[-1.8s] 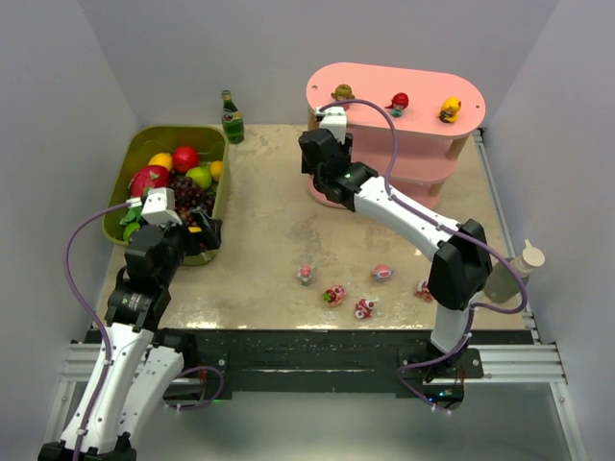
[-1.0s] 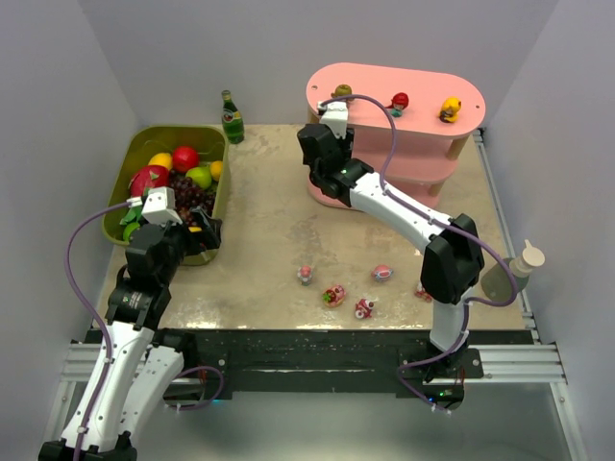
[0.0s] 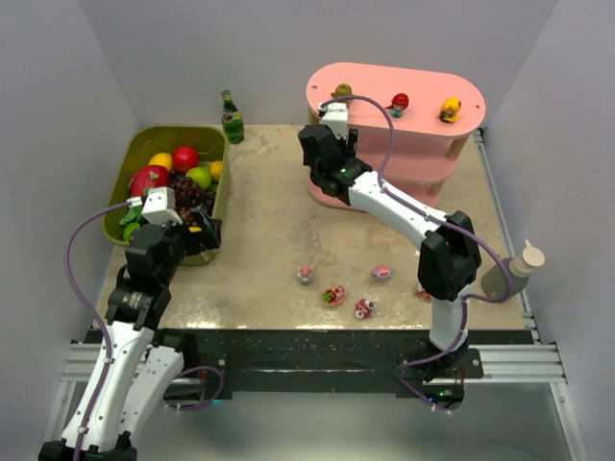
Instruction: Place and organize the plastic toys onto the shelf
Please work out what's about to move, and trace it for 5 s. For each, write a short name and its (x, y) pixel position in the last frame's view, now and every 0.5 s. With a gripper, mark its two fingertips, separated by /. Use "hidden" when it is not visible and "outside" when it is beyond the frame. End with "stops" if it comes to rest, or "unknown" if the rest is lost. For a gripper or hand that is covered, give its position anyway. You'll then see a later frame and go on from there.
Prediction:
pink and grey bunny toy: (305, 275) (305, 275) (305, 275) (305, 275) (305, 275) (305, 275) (303, 277) (294, 281) (291, 283) hidden hidden
robot's left gripper: (186, 224)/(219, 220) (185, 224)/(218, 219) (183, 224)/(217, 219) (187, 224)/(220, 220) (202, 231)/(233, 231) stops
robot's right gripper: (319, 149)/(346, 151) (317, 151)/(349, 152) (321, 152)/(354, 151) (348, 186)/(382, 183) (328, 257)/(353, 246) (320, 268)/(324, 267) (311, 273)/(312, 272) (303, 283)/(304, 282) (297, 296)/(303, 291) (284, 298)/(304, 278) (281, 292)/(297, 270)

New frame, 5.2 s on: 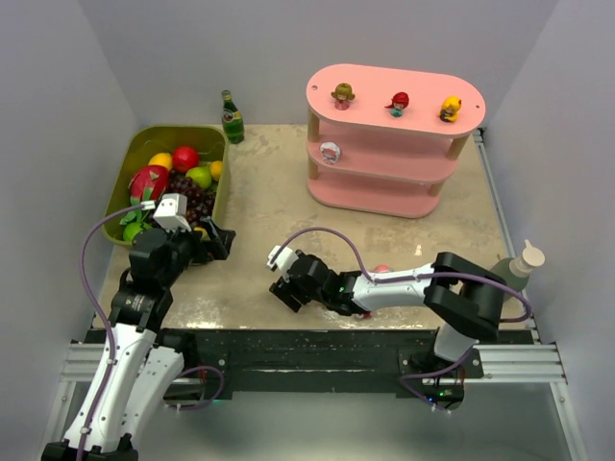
robot's right gripper: (283, 295)/(298, 274) (282, 289)/(293, 274) (288, 282)/(298, 271) (320, 202)/(336, 199) (366, 177)/(382, 178) (380, 162)/(396, 165) (375, 162)/(391, 164) (372, 158)/(388, 160) (371, 155)/(387, 157) stops

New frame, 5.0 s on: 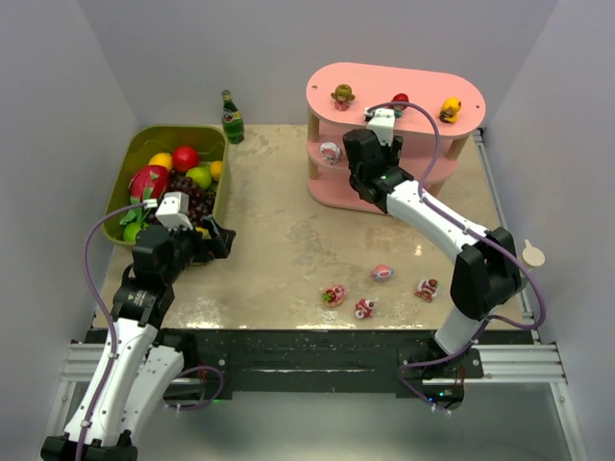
robot's right gripper: (366, 154)/(391, 158) (370, 152)/(395, 156) (363, 155)/(391, 157) (374, 195)/(402, 198) (370, 255)/(401, 256) (364, 267)/(392, 268) (364, 269)/(389, 271) (362, 270)/(382, 272) (347, 247)/(366, 248) (342, 247)/(370, 247) (342, 252)/(369, 253)

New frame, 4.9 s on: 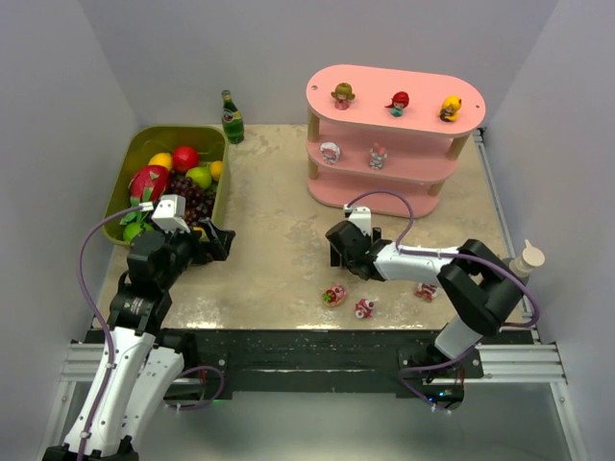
robot's right gripper: (340, 254)/(367, 253) (335, 258)/(363, 262) (334, 249)/(361, 259) (344, 246)/(367, 255) (347, 242)/(366, 250) (350, 243)/(370, 249) (356, 224)/(378, 230) (386, 198)/(409, 205) (407, 175)/(431, 182) (405, 169)/(429, 172) (411, 168)/(434, 171)

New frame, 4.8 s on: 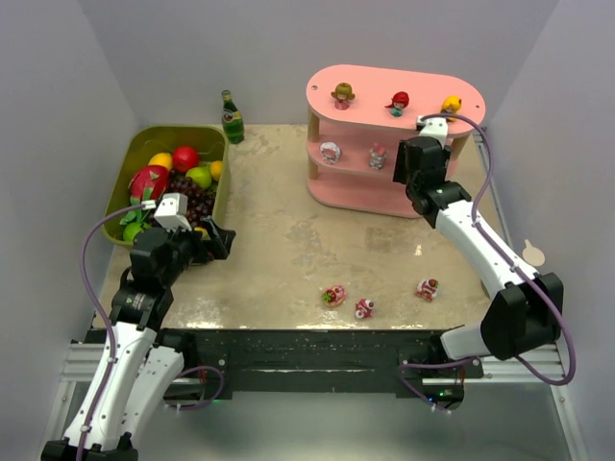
robot's right gripper: (407, 167)/(431, 170) (412, 166)/(436, 170) (413, 172)/(436, 175) (413, 172)/(436, 176) (413, 171)/(436, 175) (414, 168)/(437, 172) (412, 166)/(440, 171) (409, 169)/(442, 175) (402, 177)/(436, 183) (346, 226)/(376, 218) (321, 288)/(344, 272)

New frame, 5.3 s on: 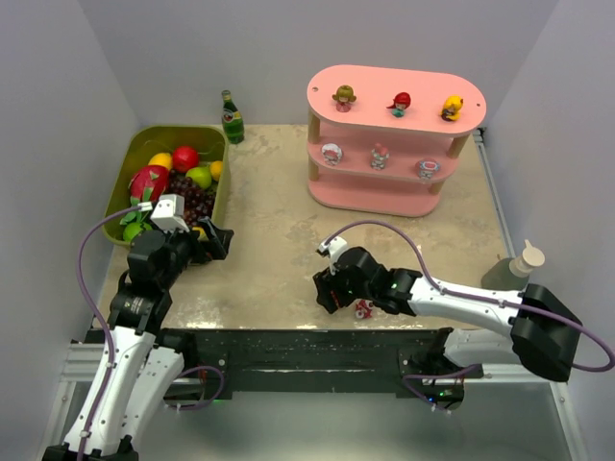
pink strawberry cake toy: (333, 296) hidden hidden (327, 282) (327, 282) hidden hidden hidden hidden hidden hidden
robot's right gripper: (318, 301)/(334, 287) (315, 295)/(324, 288) (318, 265)/(318, 265) (309, 248)/(329, 240) (309, 279)/(338, 268) (315, 288)/(341, 281) (318, 283)/(338, 280) (324, 250)/(344, 249) (319, 217)/(338, 217) (319, 203)/(337, 203) (321, 202)/(339, 202)

